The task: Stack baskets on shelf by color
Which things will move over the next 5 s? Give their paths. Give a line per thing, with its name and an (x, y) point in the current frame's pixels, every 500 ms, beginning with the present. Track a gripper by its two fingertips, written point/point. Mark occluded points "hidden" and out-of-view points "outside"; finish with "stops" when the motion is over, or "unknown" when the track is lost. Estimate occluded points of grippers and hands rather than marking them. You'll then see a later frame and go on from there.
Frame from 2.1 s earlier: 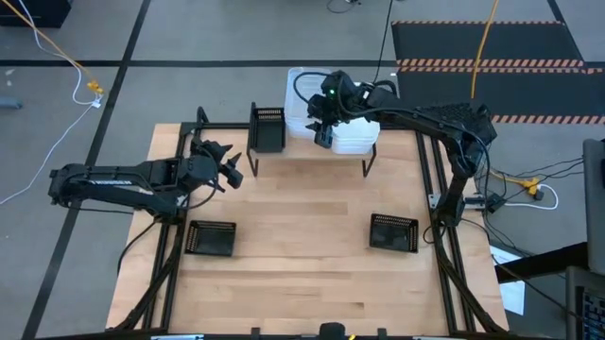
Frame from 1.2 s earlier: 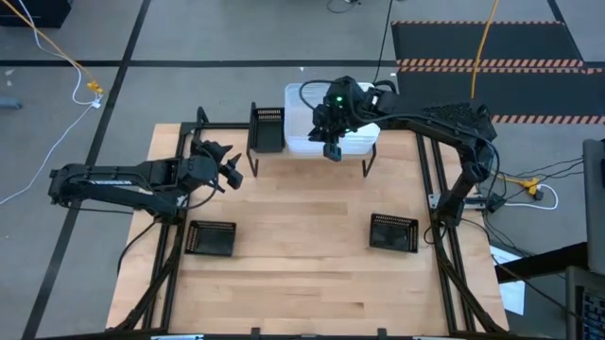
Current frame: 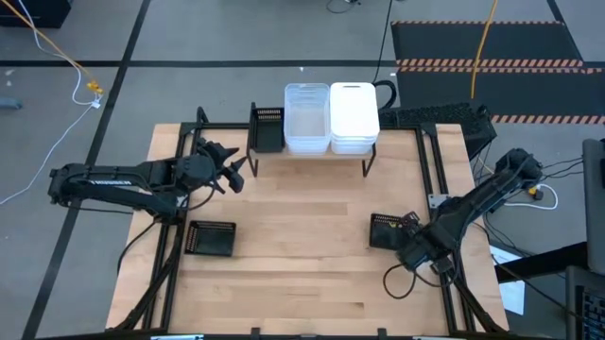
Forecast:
black slotted basket: (393, 233) (393, 233) (368, 237) (351, 241) (346, 242) (345, 241) (344, 241) (337, 260) (303, 249) (259, 171) (258, 125)
robot's left gripper: (240, 149)/(248, 156) (238, 151)/(245, 158) (236, 154)/(244, 162) (237, 155)/(244, 162) (237, 155)/(244, 163) (237, 155)/(244, 162) (236, 156)/(244, 164) (237, 156)/(245, 163) (233, 154)/(238, 164) (222, 152)/(228, 162) (217, 150)/(224, 158)
robot's right gripper: (421, 247)/(416, 239) (420, 241)/(414, 234) (392, 248)/(391, 247) (366, 260)/(365, 259) (368, 261)/(361, 252) (358, 263)/(357, 262) (359, 264)/(353, 256) (352, 262)/(352, 261) (312, 241)/(312, 241) (254, 165)/(254, 165) (259, 125)/(259, 125)

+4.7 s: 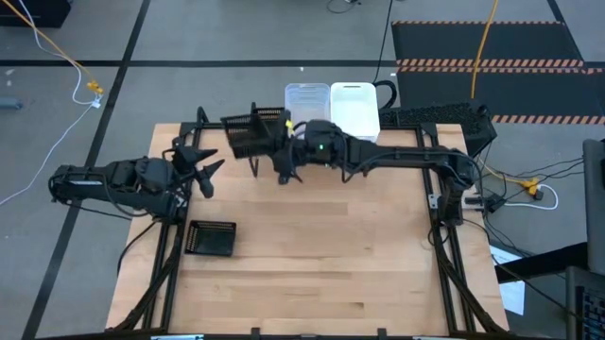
black slotted basket: (248, 136) (266, 117) (268, 128) stops
black slotted basket: (211, 238) (211, 238) (211, 238) (211, 238) (211, 238) (211, 238) (212, 236) (209, 235) (202, 236) (199, 233) (198, 229)
robot's right gripper: (253, 143)/(253, 143) (260, 123)/(260, 123) (265, 138)/(265, 138) (268, 151)/(267, 146) (246, 217)/(242, 209) (238, 239)/(229, 229) (235, 238)/(228, 230) (235, 235)/(235, 235) (234, 248)/(227, 244) (227, 243)/(220, 237) (224, 239)/(218, 232)

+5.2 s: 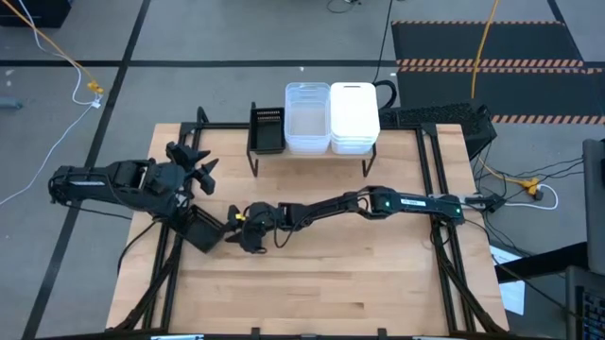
black slotted basket: (198, 228) (198, 227) (198, 227) (198, 233) (198, 250) (198, 266) (199, 269) (198, 269) (197, 264) (200, 236) (228, 180)
robot's left gripper: (212, 152)/(220, 159) (212, 152)/(220, 159) (212, 151)/(220, 158) (212, 152)/(219, 159) (210, 153)/(218, 160) (214, 164)/(221, 172) (225, 235)/(230, 240) (222, 269)/(226, 272) (224, 273)/(225, 274) (219, 247)/(219, 247) (239, 139)/(240, 139)
robot's right gripper: (227, 241)/(220, 234) (228, 235)/(224, 229) (227, 234)/(224, 229) (233, 238)/(233, 238) (266, 246)/(266, 246) (244, 247)/(240, 236) (252, 234)/(249, 222) (305, 198)/(305, 189) (350, 198)/(350, 189) (351, 208)/(350, 199) (351, 207)/(350, 200)

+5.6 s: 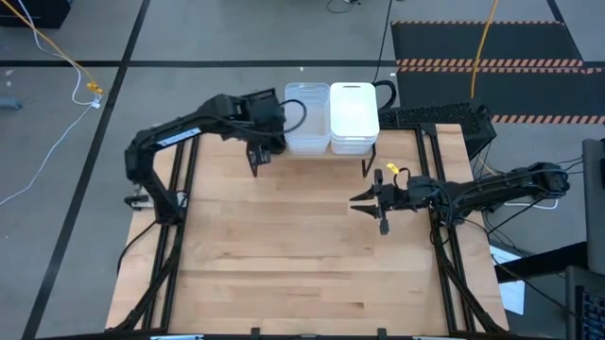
black slotted basket: (262, 113) (264, 118) (266, 122) stops
robot's left gripper: (264, 133)/(264, 134) (263, 138)/(264, 141) (268, 142)/(268, 145) (270, 144)/(271, 149) (273, 138)/(273, 142) (272, 163)/(272, 168) (251, 174)/(252, 178) (247, 178)/(248, 182) (241, 180)/(242, 184) (236, 180)/(237, 184) (237, 189)/(238, 193)
robot's right gripper: (350, 206)/(350, 200) (350, 206)/(350, 201) (350, 205)/(350, 199) (350, 205)/(350, 199) (350, 205)/(350, 199) (377, 211)/(374, 204) (391, 214)/(389, 208) (381, 206)/(379, 200) (382, 217)/(380, 211) (380, 211)/(379, 205) (382, 205)/(381, 199)

